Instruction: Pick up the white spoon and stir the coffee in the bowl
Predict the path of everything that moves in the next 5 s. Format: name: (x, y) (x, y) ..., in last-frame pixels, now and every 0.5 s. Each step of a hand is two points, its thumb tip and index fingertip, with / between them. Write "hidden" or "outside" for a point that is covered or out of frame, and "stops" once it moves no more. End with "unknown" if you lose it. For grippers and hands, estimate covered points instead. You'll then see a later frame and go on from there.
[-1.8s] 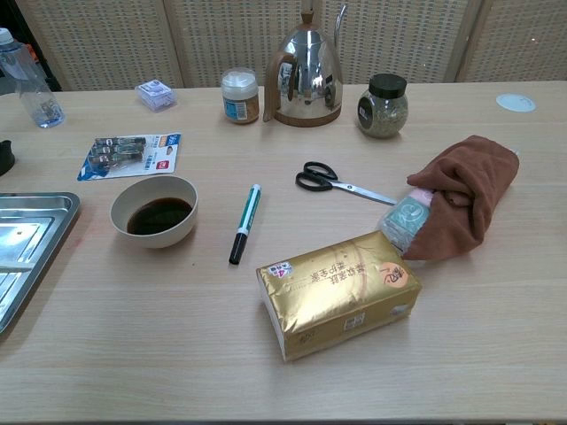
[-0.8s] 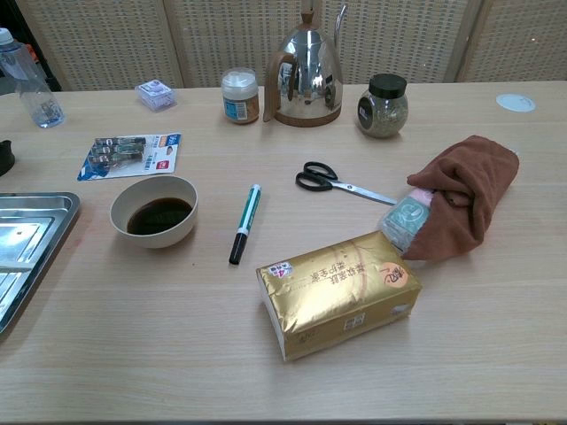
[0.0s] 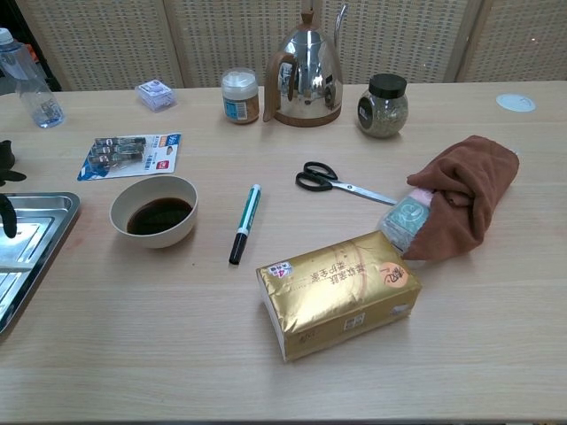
white plastic spoon: (12, 267) (12, 267) (12, 267) (12, 267) (12, 267) (13, 265) (15, 247) (39, 193) (93, 127) (144, 151) (160, 172)
black robot hand: (0, 256)/(12, 236) (6, 263)/(19, 244) (10, 269)/(24, 251) (15, 272)/(28, 256) (18, 274)/(29, 260) (16, 270)/(25, 260) (15, 249)/(22, 239) (33, 183)/(37, 171) (81, 100)/(82, 86) (136, 121)/(136, 109) (154, 143)/(154, 132)

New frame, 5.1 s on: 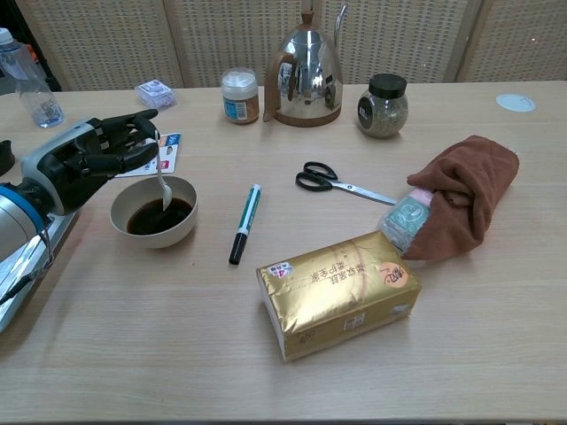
white plastic spoon: (162, 176) (173, 180) (181, 190) (181, 196) (158, 194) (177, 182) (180, 191) (162, 196) (175, 188) (181, 197) (163, 197)
black robot hand: (157, 147)/(157, 136) (169, 154)/(168, 143) (179, 169)/(180, 158) (178, 178)/(180, 166) (152, 171)/(152, 161) (175, 157)/(175, 146) (177, 170)/(177, 160) (157, 173)/(157, 163) (173, 168)/(173, 157) (179, 182)/(181, 171) (158, 175)/(159, 165)

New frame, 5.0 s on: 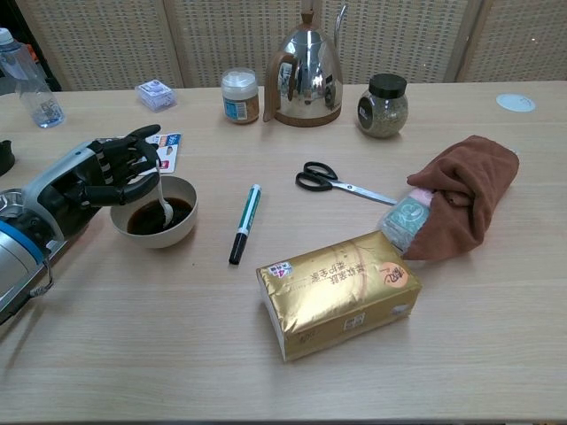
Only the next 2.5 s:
white plastic spoon: (163, 197) (183, 188) (171, 192) (167, 188) (180, 212) (175, 224)
black robot hand: (158, 175)/(159, 165) (182, 168)/(183, 158) (169, 171)/(170, 161) (165, 167)/(166, 156) (175, 180)/(181, 136) (142, 185)/(144, 96)

